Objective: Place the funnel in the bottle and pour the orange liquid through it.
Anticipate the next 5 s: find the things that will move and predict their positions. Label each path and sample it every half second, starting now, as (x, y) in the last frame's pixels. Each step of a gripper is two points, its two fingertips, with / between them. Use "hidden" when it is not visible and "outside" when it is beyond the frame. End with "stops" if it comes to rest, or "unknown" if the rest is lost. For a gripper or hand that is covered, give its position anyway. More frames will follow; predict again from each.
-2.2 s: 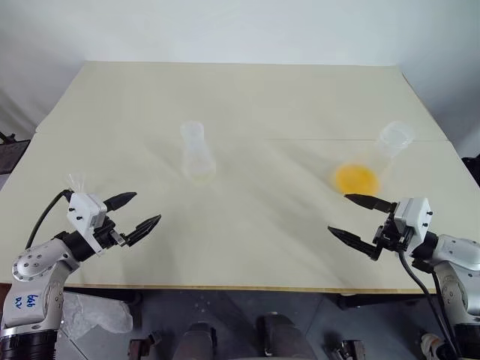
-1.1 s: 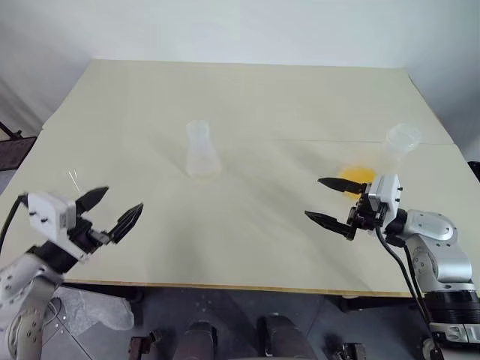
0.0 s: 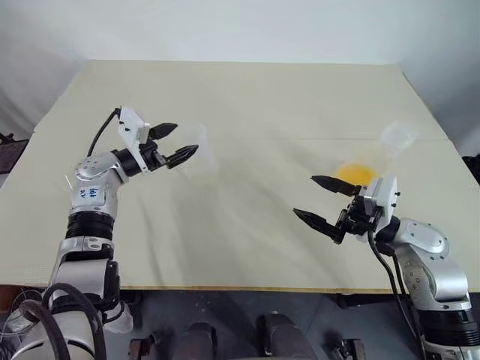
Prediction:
small translucent conical bottle: (199, 153) (199, 153) (210, 158) (238, 175) (252, 188) (251, 187) stops
large clear flask with orange liquid: (373, 162) (373, 163) (374, 163) (375, 163) (375, 163) (380, 165) stops
left gripper: (178, 124)/(199, 146) (188, 123)/(205, 141) (207, 130)/(219, 146) (241, 148)/(251, 167) (258, 164)/(269, 187) (255, 162)/(267, 192) (250, 160)/(265, 191) (239, 150)/(256, 177) (226, 151)/(241, 181) (162, 143)/(189, 170) (34, 187)/(80, 190)
right gripper: (311, 177)/(293, 209) (314, 174)/(295, 204) (320, 168)/(302, 200) (329, 166)/(314, 200) (331, 166)/(319, 201) (332, 164)/(319, 199) (331, 163)/(317, 198) (329, 164)/(315, 198) (328, 161)/(314, 195) (322, 153)/(312, 188) (313, 143)/(307, 179)

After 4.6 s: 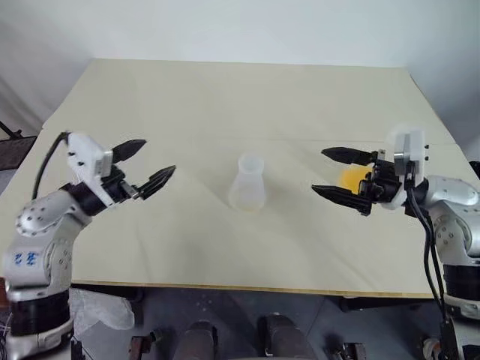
clear funnel: (84, 184) (85, 183) (76, 188) (69, 191) (65, 194) (71, 192) (66, 190) (89, 181) (108, 174) (101, 169) (115, 168)
left gripper: (147, 141)/(176, 166) (5, 198)/(55, 196) (9, 208)/(48, 188) (1, 213)/(36, 181) (25, 187)/(57, 181) (46, 189)/(75, 188) (60, 198)/(87, 199) (95, 196)/(119, 198) (113, 190)/(136, 191) (109, 171)/(134, 173) (120, 168)/(144, 174)
right gripper: (321, 151)/(311, 187) (311, 141)/(306, 177) (303, 130)/(300, 168) (295, 123)/(293, 164) (292, 128)/(291, 167) (293, 130)/(291, 169) (296, 130)/(293, 169) (296, 129)/(291, 168) (294, 129)/(289, 169) (291, 130)/(287, 169) (292, 133)/(287, 172)

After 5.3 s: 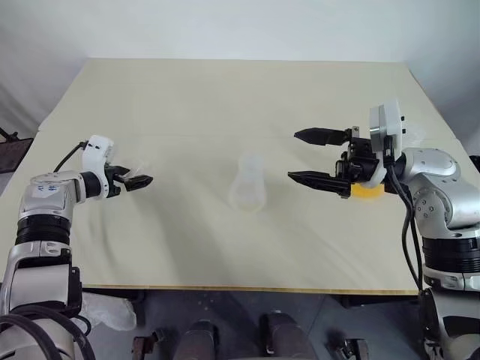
clear funnel: (128, 168) (127, 167) (115, 154) (129, 136) (147, 119) (180, 117) (229, 121) (268, 127) (269, 136) (268, 134) (264, 166)
left gripper: (131, 170)/(154, 178) (133, 169)/(153, 179) (133, 169)/(142, 173) (144, 150)/(150, 153) (156, 133)/(161, 136) (186, 130)/(190, 135) (231, 135)/(234, 141) (267, 140)/(269, 147) (265, 148)/(267, 156) (265, 145)/(267, 159) (265, 140)/(268, 164)
right gripper: (293, 135)/(287, 174) (293, 135)/(287, 174) (295, 134)/(287, 173) (298, 132)/(289, 171) (302, 129)/(292, 168) (306, 133)/(294, 172) (310, 137)/(297, 176) (315, 141)/(300, 179) (318, 139)/(301, 178) stops

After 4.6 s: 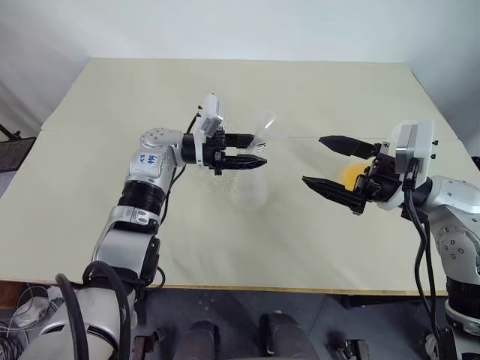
clear funnel: (268, 132) (263, 178) (258, 221) (251, 231) (248, 217) (252, 217) stops
left gripper: (265, 142)/(268, 161) (265, 139)/(268, 165) (264, 126)/(268, 156) (233, 125)/(240, 155) (207, 158)/(211, 191) (228, 191)/(224, 227) (247, 195)/(235, 230) (256, 195)/(241, 229) (260, 196)/(243, 228) (263, 193)/(244, 224) (270, 197)/(248, 224)
right gripper: (318, 139)/(301, 178) (319, 138)/(302, 176) (321, 137)/(303, 175) (326, 143)/(310, 182) (331, 158)/(319, 196) (332, 170)/(322, 207) (334, 173)/(321, 211) (335, 173)/(320, 211) (336, 173)/(321, 210) (337, 191)/(325, 229) (336, 212)/(327, 251)

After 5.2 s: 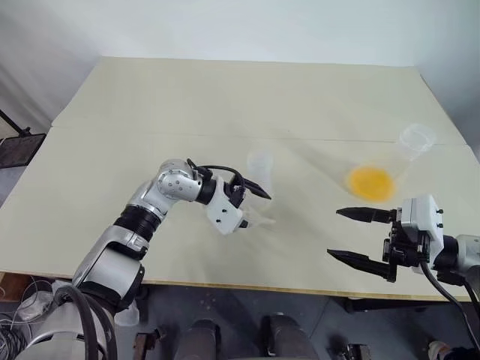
clear funnel: (253, 217) (262, 227) (291, 209) (272, 120) (251, 125) (247, 133) (247, 136) (252, 148) (254, 155) (257, 155) (261, 156)
left gripper: (271, 199)/(249, 224) (265, 218)/(261, 222) (285, 196)/(283, 201) (268, 102)/(267, 106) (249, 111)/(248, 114) (244, 123)/(244, 125) (243, 127)/(242, 129) (248, 137)/(247, 139) (251, 140)/(251, 143) (245, 129)/(249, 140) (214, 115)/(220, 145)
right gripper: (335, 211)/(326, 250) (335, 207)/(325, 245) (338, 201)/(327, 239) (335, 198)/(324, 235) (330, 199)/(318, 236) (326, 202)/(315, 238) (324, 205)/(312, 240) (323, 207)/(310, 242) (323, 211)/(310, 245) (328, 204)/(314, 238) (355, 189)/(335, 220)

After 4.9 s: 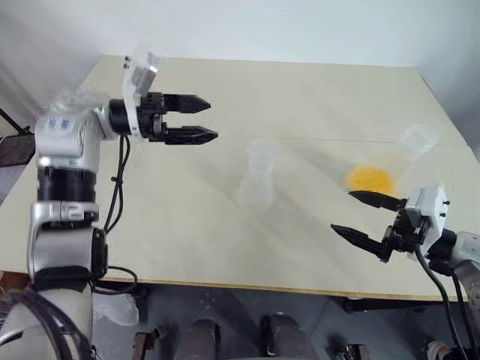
large clear flask with orange liquid: (389, 166) (388, 166) (385, 164) (386, 165) (382, 163) (381, 162) (369, 151) (339, 136) (323, 129) (322, 128) (320, 126)
left gripper: (211, 106)/(218, 134) (223, 150)/(226, 188) (221, 157)/(221, 194) (217, 153)/(218, 191) (217, 154)/(217, 194) (216, 155)/(215, 195) (213, 157)/(215, 196) (212, 148)/(215, 187) (213, 142)/(216, 180) (216, 140)/(218, 178) (218, 140)/(220, 176)
right gripper: (348, 193)/(330, 225) (381, 176)/(353, 201) (433, 173)/(393, 191) (423, 150)/(382, 159) (420, 141)/(378, 144) (410, 135)/(378, 136) (390, 120)/(360, 125) (347, 99)/(316, 120) (315, 95)/(291, 125) (301, 100)/(286, 132) (286, 104)/(280, 137)

